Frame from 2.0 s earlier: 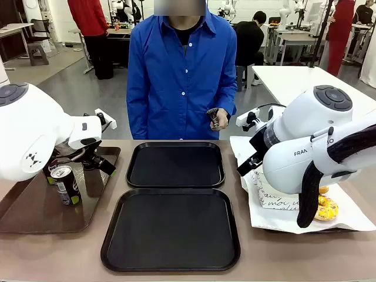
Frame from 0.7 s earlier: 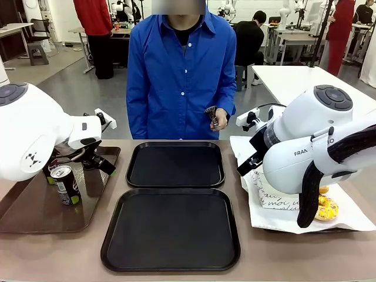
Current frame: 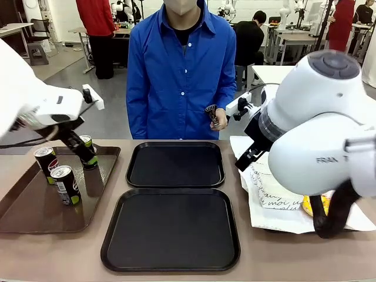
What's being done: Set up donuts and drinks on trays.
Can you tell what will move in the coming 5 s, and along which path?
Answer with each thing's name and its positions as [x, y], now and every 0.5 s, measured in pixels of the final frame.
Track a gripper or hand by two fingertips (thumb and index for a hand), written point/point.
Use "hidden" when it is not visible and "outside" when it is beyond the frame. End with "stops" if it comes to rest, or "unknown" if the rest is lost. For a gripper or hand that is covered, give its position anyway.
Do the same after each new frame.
chocolate donut: hidden hidden hidden [298, 162] [298, 162] [298, 162] [298, 162] [298, 162] [298, 162] [297, 162] [298, 152]
metal tongs: [213, 116] [212, 116] [211, 117] [211, 118] [211, 119] [211, 119] [212, 119] [235, 121] [292, 126] [304, 136] [308, 138]
hand on the right: [214, 117]/[210, 126] [214, 117]/[210, 126] [213, 118]/[209, 127] [213, 118]/[209, 128] [214, 117]/[211, 129] [215, 117]/[214, 129] [217, 117]/[217, 130] [240, 117]/[244, 129] [295, 116]/[307, 127] [304, 126]/[315, 135] [304, 129]/[317, 136]
robot's left gripper: [94, 161]/[78, 143] [72, 162]/[56, 142] [77, 154]/[63, 143] [20, 115]/[33, 130] [7, 111]/[14, 135] outside outside outside outside outside outside
robot's right gripper: [261, 150]/[241, 168] [280, 156]/[256, 182] [279, 146]/[251, 160] [314, 127]/[298, 108] [369, 155]/[373, 128] outside outside stops

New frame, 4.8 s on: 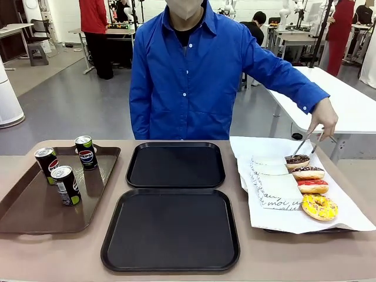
chocolate donut: [297, 162] [299, 139] [295, 123] [279, 116] [252, 105] [206, 109] [172, 119] [170, 128] [186, 142] [203, 162] [203, 166]
white paper box with lettering: [269, 161] [268, 161] [267, 161] [256, 157] [202, 143] [175, 137] [164, 135] [169, 137] [185, 150] [201, 169] [201, 170]
metal tongs: [311, 142] [304, 132] [291, 126] [272, 122] [256, 114] [224, 116] [200, 120] [209, 116] [232, 109] [237, 107] [232, 107]
hand on the left: outside outside [204, 130]/[207, 136] [240, 150]/[242, 157] [192, 133]/[191, 144] [168, 125]/[165, 136] [158, 121]/[153, 131] [159, 123]/[157, 132] [173, 139]/[173, 148] [185, 155]/[185, 164] [164, 143]/[160, 151]
hand on the right: [309, 132]/[321, 140] [298, 125]/[311, 131] [284, 121]/[295, 127] [267, 121]/[271, 129] [256, 116]/[254, 124] [229, 116]/[227, 124] [206, 117]/[206, 125] [212, 119]/[210, 126] [230, 117]/[225, 125] [231, 113]/[227, 122] [226, 114]/[222, 123]
robot's left gripper: outside [3, 102]/outside [50, 127]/[18, 135] [65, 157]/[33, 156] [63, 153]/[31, 153] [65, 154]/[33, 154] [79, 159]/[48, 158] [76, 168]/[44, 167] [76, 173]/[46, 173] [80, 180]/[50, 180] [82, 182]/[54, 181]

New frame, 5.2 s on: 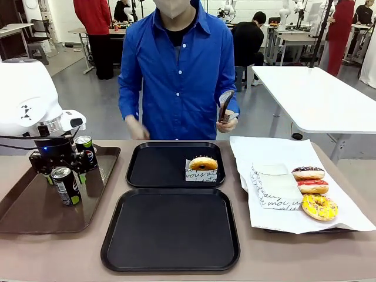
black Pepsi can: [66, 186] [68, 187] [65, 182] [46, 146] [47, 150] [62, 145] [110, 137] [136, 146] [140, 155] [140, 159] [140, 159]
chocolate donut with colourful sprinkles: [308, 174] [308, 174] [308, 174] [308, 174] [308, 174] [308, 174] [308, 174] [307, 173] [301, 167] [296, 152] [282, 123]
metal tongs: [227, 107] [220, 107] [216, 106] [217, 106] [226, 108] [269, 124] [320, 139] [328, 146] [315, 142] [302, 134] [274, 123]
hand on the right: [222, 115]/[217, 124] [213, 114]/[208, 123] [210, 113]/[204, 122] [210, 113]/[206, 122] [219, 116]/[214, 124] [263, 124]/[272, 132] [316, 135]/[332, 143] [325, 138]/[341, 146] [314, 132]/[328, 138] [299, 128]/[311, 132] [267, 122]/[274, 129]
robot's left gripper: [78, 184]/[62, 184] [77, 185]/[62, 185] [76, 183]/[57, 183] [61, 146]/[39, 144] [60, 148]/[38, 146] [74, 144]/[53, 141] [124, 134]/[108, 132] [145, 144]/[130, 143] [150, 155]/[136, 152] [151, 158]/[134, 154] [152, 150]/[129, 145]

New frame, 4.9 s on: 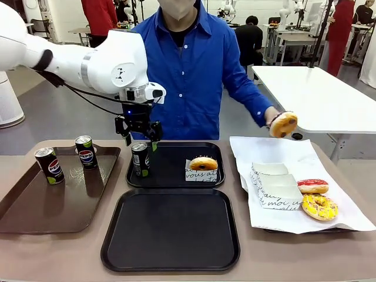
chocolate donut with colourful sprinkles: [283, 125] [276, 119] [274, 112] [276, 110] [254, 105] [226, 100] [186, 102] [168, 113] [167, 117] [172, 109] [192, 165]
white paper box with lettering: [271, 172] [271, 172] [271, 172] [269, 170] [227, 152] [173, 131] [164, 126] [164, 127] [167, 125] [174, 121] [193, 175]
metal tongs: [276, 123] [265, 122] [262, 118] [262, 116] [250, 115] [234, 114] [210, 111] [200, 114] [203, 102] [223, 102] [239, 107]
hand on the left: outside [163, 118]/[164, 126] [232, 140]/[231, 148] [253, 161]/[253, 171] [216, 145]/[213, 155] [167, 120]/[161, 130] [157, 114]/[153, 123] [156, 112]/[153, 122] [157, 111]/[155, 120] [160, 109]/[161, 119] [176, 162]/[179, 174]
hand on the right: [269, 122]/[276, 129] [259, 121]/[265, 130] [255, 118]/[259, 127] [253, 117]/[258, 126] [246, 116]/[246, 125] [236, 115]/[230, 124] [213, 109]/[211, 119] [204, 111]/[204, 118] [209, 103]/[208, 114] [221, 107]/[218, 117] [232, 111]/[228, 120]
robot's left gripper: [154, 151]/[131, 146] [135, 150]/[109, 145] [98, 166]/[70, 157] [91, 168]/[63, 159] [92, 168]/[64, 159] [63, 145]/[33, 143] [34, 137]/[2, 140] [35, 135]/[3, 138] [35, 135]/[3, 138] [38, 142]/[7, 144] [49, 141]/[20, 144]

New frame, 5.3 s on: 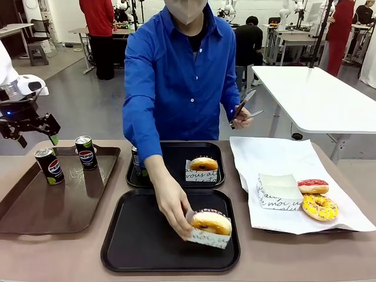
black Pepsi can: [49, 166] [49, 166] [49, 166] [49, 166] [49, 166] [49, 166] [49, 166] [49, 166] [50, 165] [51, 164] [39, 160]
chocolate donut with colourful sprinkles: [210, 224] [211, 230] [211, 235] stops
red glazed donut: [313, 187] [313, 187] [313, 187] [313, 187] [313, 187] [313, 187] [313, 187] [313, 187] [310, 183] [306, 179] [310, 168]
white paper box with lettering: [209, 231] [211, 236] [213, 240] stops
metal tongs: [244, 109] [239, 109] [233, 109] [223, 112] [218, 111] [237, 117] [283, 131] [328, 145] [334, 146] [330, 144] [325, 137]
hand on the left: [192, 216]/[193, 230] [171, 159]/[172, 169] [151, 120]/[150, 127] [140, 141]/[136, 145] outside outside outside outside outside outside [142, 140]/[136, 146]
hand on the right: [238, 112]/[233, 122] [233, 112]/[228, 122] [226, 113]/[220, 122] [214, 115]/[208, 123] [209, 113]/[205, 122] [230, 118]/[229, 128] [278, 128]/[284, 140] [325, 137]/[339, 152] [331, 138]/[344, 152] [327, 136]/[338, 149] [324, 129]/[337, 138]
robot's left gripper: [55, 144]/[27, 146] [60, 152]/[32, 153] [60, 159]/[33, 159] [61, 160]/[34, 161] [62, 162]/[35, 163] [61, 164]/[41, 165] [55, 165]/[48, 166] [59, 164]/[42, 165] [59, 164]/[43, 165] [60, 162]/[43, 163] [51, 160]/[31, 158]

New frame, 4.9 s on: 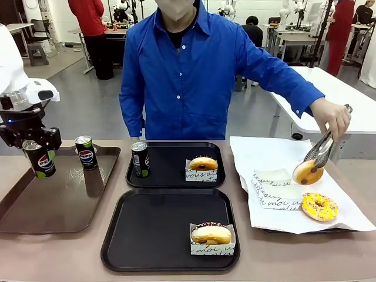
black Pepsi can: [39, 159] [38, 167] [38, 173] [38, 173] [53, 178] [73, 189] [89, 202] [109, 193] [40, 221] stops
red glazed donut: [308, 172] [296, 143] [280, 116] [279, 106] [279, 103] [273, 101] [266, 98] [229, 106] [176, 99] [166, 109] [156, 118]
white paper box with lettering: [272, 180] [272, 180] [272, 180] [272, 180] [270, 180] [256, 178] [237, 175] [144, 149] [152, 131] [155, 129] [158, 127]
metal tongs: [326, 140] [297, 131] [267, 123] [265, 116] [265, 115] [261, 114] [256, 112] [241, 116] [210, 110] [211, 104] [211, 99]
hand on the left: [140, 142]/[135, 146] [156, 127]/[154, 133] [182, 126]/[184, 131] [240, 163]/[244, 168] [261, 174]/[265, 179] [246, 170]/[249, 178] [223, 162]/[223, 175] [136, 132]/[129, 148] [140, 118]/[138, 130] [142, 116]/[141, 129] [144, 115]/[143, 127]
hand on the right: [324, 131]/[336, 141] [293, 126]/[302, 135] [260, 122]/[266, 131] [257, 116]/[262, 125] [256, 114]/[261, 123] [253, 114]/[257, 123] [250, 113]/[252, 123] [246, 115]/[240, 127] [217, 107]/[214, 116] [217, 103]/[215, 113] [218, 100]/[216, 111]
robot's left gripper: [52, 157]/[32, 155] [51, 172]/[31, 168] [50, 174]/[30, 169] [50, 174]/[30, 169] [64, 174]/[45, 171] [82, 194]/[65, 190] [98, 204]/[81, 197] [122, 193]/[106, 186] [56, 223]/[40, 210] [52, 223]/[35, 210] [51, 224]/[35, 211]

